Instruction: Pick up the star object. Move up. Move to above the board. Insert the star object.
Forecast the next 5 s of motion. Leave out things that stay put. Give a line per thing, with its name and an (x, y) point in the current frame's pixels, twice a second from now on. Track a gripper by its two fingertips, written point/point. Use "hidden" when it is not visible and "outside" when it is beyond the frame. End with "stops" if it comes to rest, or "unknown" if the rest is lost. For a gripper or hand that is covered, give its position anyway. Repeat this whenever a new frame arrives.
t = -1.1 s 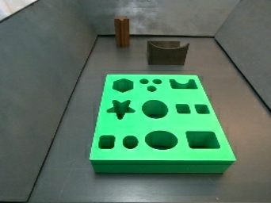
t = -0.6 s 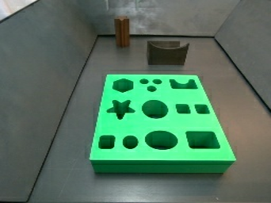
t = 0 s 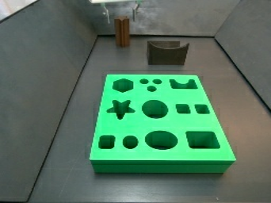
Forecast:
brown star peg: (122, 32) (122, 32) (122, 32) (122, 33) (122, 26) (123, 12) (123, 3) hidden hidden hidden hidden
gripper: (133, 21)/(111, 23) (133, 29)/(112, 31) (127, 30)/(118, 31) (128, 30)/(118, 31) (127, 24)/(118, 25) (128, 10)/(117, 11) outside outside outside outside outside

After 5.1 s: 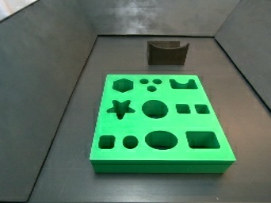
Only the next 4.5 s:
brown star peg: hidden hidden hidden (118, 0) (114, 11) (114, 41) (117, 62) (120, 80) (120, 91) (120, 98)
gripper: outside outside outside outside (131, 1)/(105, 0) (129, 37)/(106, 37) (131, 63)/(110, 63) (132, 79)/(112, 79) (131, 85)/(112, 85) (131, 94)/(113, 93)

